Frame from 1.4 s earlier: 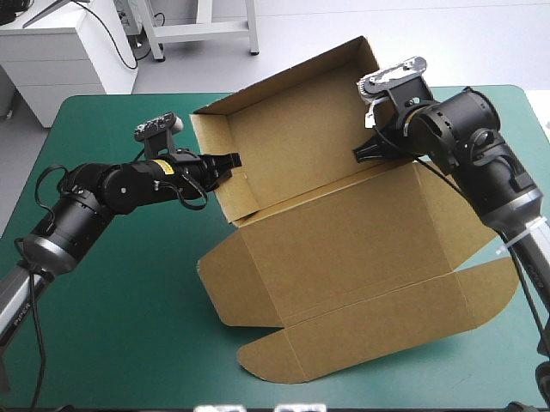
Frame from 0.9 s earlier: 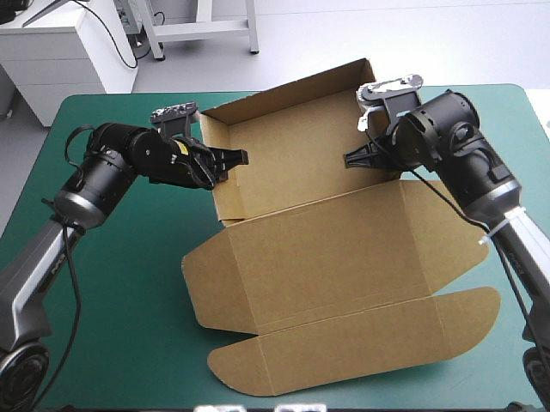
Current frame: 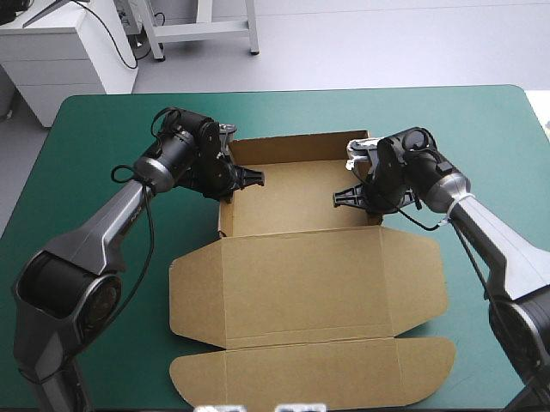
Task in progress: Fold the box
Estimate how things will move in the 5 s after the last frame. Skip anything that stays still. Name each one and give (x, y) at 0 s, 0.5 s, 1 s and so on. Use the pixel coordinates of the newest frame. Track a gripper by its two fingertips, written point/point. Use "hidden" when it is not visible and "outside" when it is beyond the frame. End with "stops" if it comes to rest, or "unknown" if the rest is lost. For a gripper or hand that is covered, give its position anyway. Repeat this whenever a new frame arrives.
brown cardboard box: (308, 276) (307, 281) (303, 286) (303, 281) (303, 281) (303, 281) (303, 281) (354, 208) (396, 201) (434, 210) (447, 214)
left gripper: (231, 200)/(226, 201) (233, 204)/(227, 205) (239, 205)/(218, 202) (244, 182)/(214, 182) (203, 215)/(195, 221) (163, 247)/(176, 261) (135, 298)/(152, 331) (125, 313)/(140, 359) stops
right gripper: (369, 210)/(374, 210) (368, 219)/(373, 218) (364, 227)/(380, 225) (354, 204)/(385, 202) (355, 213)/(386, 211) (356, 222)/(387, 220) (362, 228)/(373, 228) (415, 147)/(421, 147) (464, 149)/(470, 149) (511, 170)/(517, 171) (521, 147)/(536, 151)

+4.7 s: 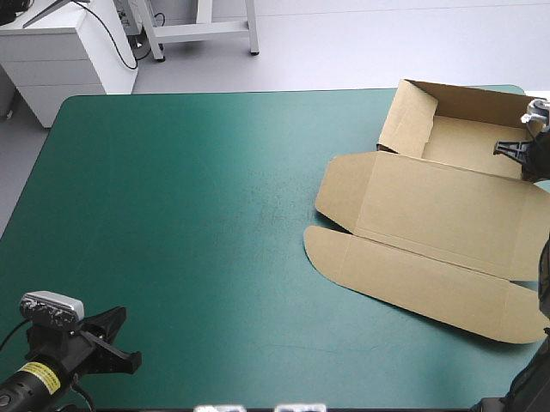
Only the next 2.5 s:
left gripper: (125, 311)/(140, 359) (125, 311)/(140, 359) (125, 311)/(140, 359) (128, 315)/(140, 366) (124, 326)/(131, 391) (116, 337)/(119, 410)
right gripper: (527, 177)/(533, 179) (518, 131)/(538, 137) (476, 135)/(494, 159) (440, 212)/(430, 269) (467, 275)/(440, 340) (473, 299)/(441, 361)

